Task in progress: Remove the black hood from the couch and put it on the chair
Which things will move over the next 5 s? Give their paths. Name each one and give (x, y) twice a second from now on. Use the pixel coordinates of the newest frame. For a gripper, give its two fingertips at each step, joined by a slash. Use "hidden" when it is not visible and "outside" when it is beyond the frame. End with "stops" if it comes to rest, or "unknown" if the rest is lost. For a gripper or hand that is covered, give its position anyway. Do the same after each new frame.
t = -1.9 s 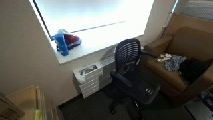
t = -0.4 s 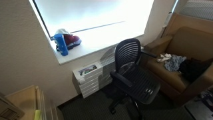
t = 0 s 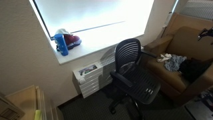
gripper: (210, 44)/(198, 40) (200, 44)/(190, 41) (200, 49)/(189, 46) (197, 58)/(187, 56) (198, 58)/(188, 57) (203, 59)/(193, 61) (203, 59)/(193, 60) (191, 65)/(182, 64) (185, 59)/(178, 56) (181, 58)/(176, 54) (182, 62)/(179, 58)

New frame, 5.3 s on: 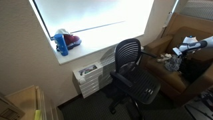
black hoodie: (194, 69) (194, 69) (194, 69) (194, 69) (194, 69) (194, 69) (194, 69) (194, 69) (193, 69) (187, 66) (178, 59)
grey cloth: (175, 63) (175, 63) (175, 63) (175, 63) (175, 63) (175, 63) (175, 63) (174, 63) (174, 63) (171, 61) (169, 59)
gripper: (182, 62)/(178, 58) (181, 65)/(177, 61) (181, 65)/(177, 61) (182, 67)/(179, 62) (179, 65)/(177, 60) (180, 65)/(179, 61) (183, 66)/(184, 61) (193, 70)/(196, 67) (193, 67)/(194, 66) (183, 59)/(183, 59) (177, 44)/(177, 44)

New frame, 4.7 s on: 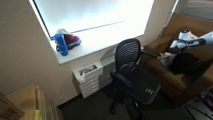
black hoodie: (184, 64) (176, 56) (174, 51) (172, 49) (172, 47) (176, 48) (178, 49) (174, 42) (168, 32) (165, 36) (162, 40)
gripper: (180, 55)/(180, 55) (177, 39)/(177, 38) (178, 28)/(178, 28) (177, 25)/(177, 24) (178, 23)/(178, 22) (186, 27)/(186, 26) (189, 27)/(188, 26) (183, 16)/(183, 15) outside outside outside

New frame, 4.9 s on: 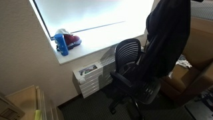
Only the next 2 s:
black hoodie: (163, 40) (156, 41) (146, 53) (142, 62) (139, 70)
gripper: outside outside (157, 18)/(156, 17) (148, 53)/(147, 53) (141, 56)/(140, 55)

